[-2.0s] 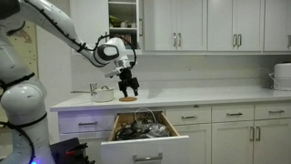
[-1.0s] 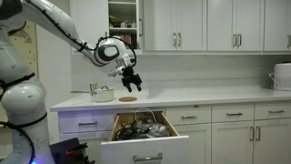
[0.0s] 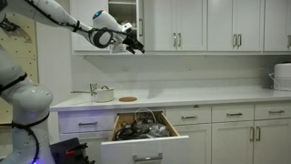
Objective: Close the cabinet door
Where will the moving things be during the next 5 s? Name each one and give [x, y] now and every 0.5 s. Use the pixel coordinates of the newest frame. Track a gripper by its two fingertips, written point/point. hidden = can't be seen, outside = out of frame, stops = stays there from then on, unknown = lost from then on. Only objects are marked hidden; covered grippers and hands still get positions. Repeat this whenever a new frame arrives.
gripper: [144, 52]/[135, 53] [144, 52]/[135, 53] [144, 48]/[135, 50] [150, 40]/[139, 44] [151, 40]/[141, 44] [151, 40]/[141, 44] [150, 38]/[140, 42] [150, 30]/[141, 35] [150, 33]/[140, 36] [151, 34]/[142, 37] [152, 35]/[144, 37]

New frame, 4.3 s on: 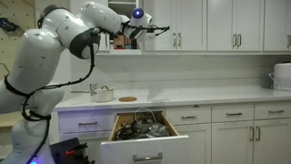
white cabinet door with metal handle: [142, 24] [142, 24] [142, 24] [142, 24] [142, 24] [141, 24] [141, 24] [139, 24] [137, 24] [136, 24] [134, 24]
gripper: [151, 35]/[141, 37] [152, 34]/[143, 36] [150, 36]/[146, 37] [147, 37]/[146, 38] [147, 38]/[147, 38] [145, 38]/[145, 38] [144, 37]/[144, 37] [142, 41]/[142, 41] [137, 43]/[137, 43] [137, 43]/[137, 43] [134, 44]/[134, 44]

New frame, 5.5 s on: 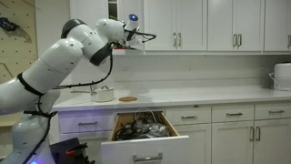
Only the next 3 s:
gripper: [129, 46]/[129, 46] [126, 46]/[126, 46] [123, 47]/[123, 47] [122, 48]/[122, 48] [123, 46]/[121, 47] [132, 44]/[126, 48] [142, 41]/[135, 47]

